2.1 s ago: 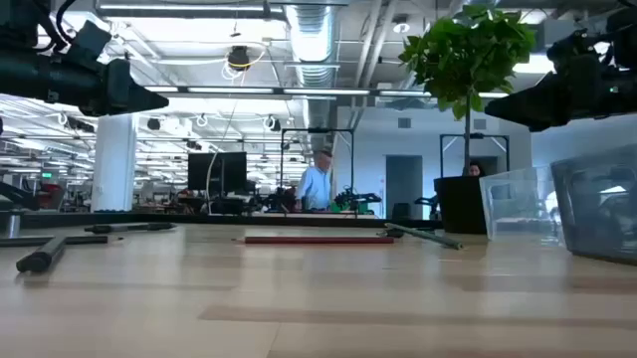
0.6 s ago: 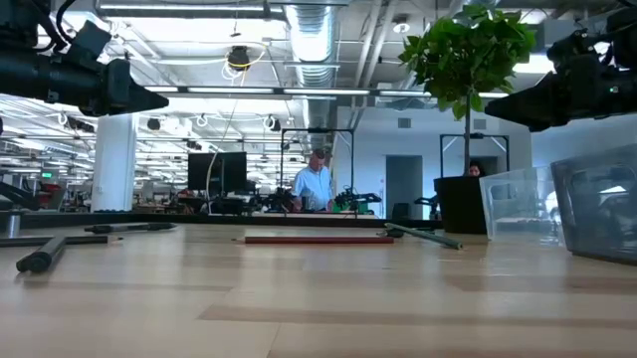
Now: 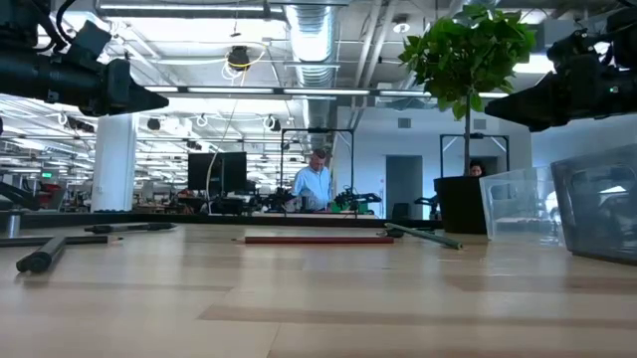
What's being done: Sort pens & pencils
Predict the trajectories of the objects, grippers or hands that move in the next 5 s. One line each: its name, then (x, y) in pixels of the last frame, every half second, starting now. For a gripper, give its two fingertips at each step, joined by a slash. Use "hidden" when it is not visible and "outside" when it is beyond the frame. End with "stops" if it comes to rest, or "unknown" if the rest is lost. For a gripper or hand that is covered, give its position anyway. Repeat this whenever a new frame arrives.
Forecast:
robot's right gripper: (489, 113)/(486, 117) (489, 113)/(486, 117) (489, 112)/(486, 117) (489, 112)/(486, 117) (488, 72)/(481, 83) (437, 98)/(428, 105) (409, 154)/(398, 157) (414, 213)/(401, 213) (410, 244)/(397, 242) stops

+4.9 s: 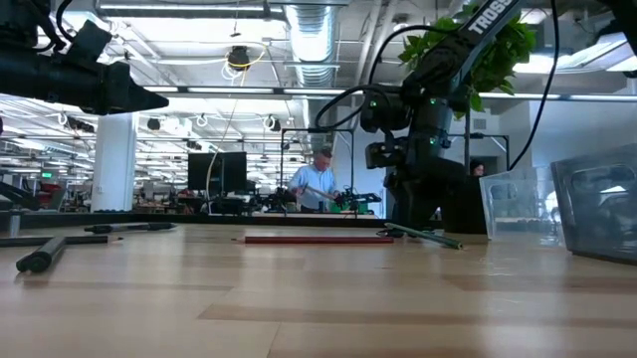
black pen: (411, 232) (411, 232) (411, 232) (411, 232) (402, 217) (388, 191) (373, 166) (430, 142) (488, 118) (559, 164) (555, 202)
green pencil: (423, 236) (423, 236) (416, 234) (408, 233) (400, 233) (392, 233) (383, 234) (386, 235) stops
robot's right gripper: (406, 246)/(397, 242) (407, 246)/(398, 242) (403, 245)/(399, 243) (400, 244)/(398, 243) (387, 220)/(385, 220) (371, 192)/(370, 191) (364, 174)/(363, 173) (402, 145)/(401, 146) (482, 134)/(482, 136) (563, 180)/(561, 181) (560, 217)/(559, 216)

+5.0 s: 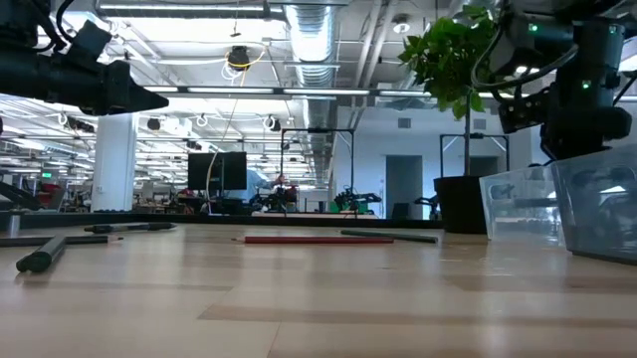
black pen: (555, 202) (541, 233) stops
robot's right gripper: (560, 217)/(559, 216) (558, 213)/(556, 212) (450, 125)/(450, 133) (405, 129)/(409, 136) (382, 156)/(387, 160) (396, 219)/(402, 218) (397, 232)/(404, 231) (402, 236)/(408, 237) (408, 241)/(413, 241) (405, 245)/(410, 246) (408, 257)/(413, 256)

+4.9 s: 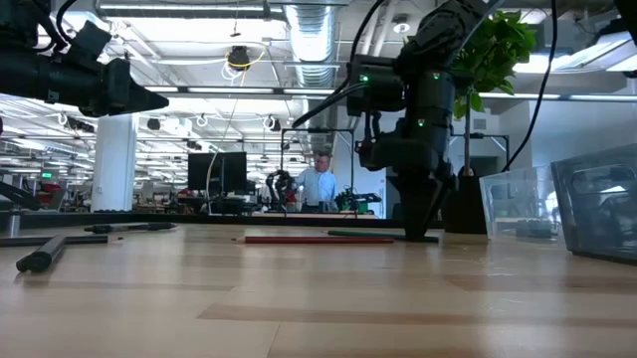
green pencil: (381, 236) (378, 236) (377, 235) (397, 170) (509, 103) (603, 62) (625, 122) (633, 172) hidden hidden hidden
robot's right gripper: (409, 257)/(414, 257) (410, 257)/(412, 256) (411, 245)/(411, 244) (431, 176)/(431, 177) (586, 80)/(583, 83) outside outside outside outside outside (612, 105)/(602, 109)

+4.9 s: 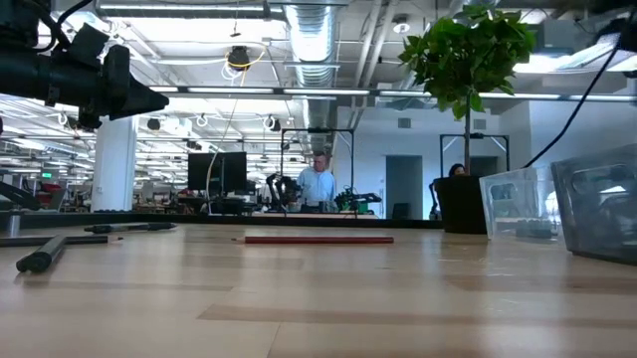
robot's left gripper: (164, 106)/(167, 104) (164, 107)/(167, 103) (164, 106)/(167, 104) (164, 106)/(167, 104) (165, 111)/(169, 108) (167, 119)/(171, 117) stops
robot's right gripper: outside/(634, 116) (495, 83)/(485, 89) (419, 112)/(411, 115) (376, 158)/(368, 161) (370, 216)/(362, 218) (370, 250)/(362, 250) (367, 253)/(359, 252) (365, 255)/(361, 253) (363, 257)/(358, 253) stops

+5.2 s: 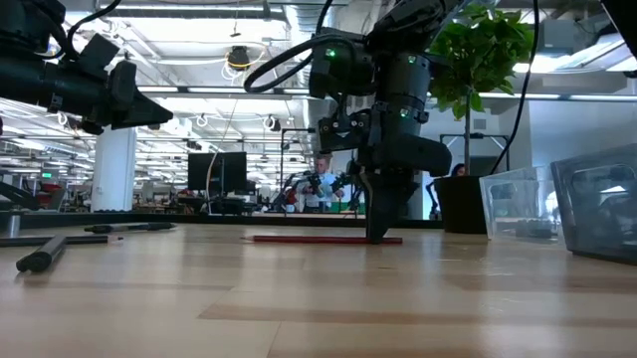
red pencil: (323, 240) (340, 240) (340, 240) (340, 241) (339, 241) (339, 241) (339, 241) (339, 241) (337, 240) (334, 240) (332, 240)
robot's right gripper: (370, 250)/(369, 249) (386, 246)/(385, 246) (390, 248)/(388, 247) (411, 251)/(404, 248) (413, 234)/(398, 230) (365, 225)/(355, 222) (369, 253)/(360, 249) (366, 263)/(360, 260) (357, 260)/(357, 260) stops

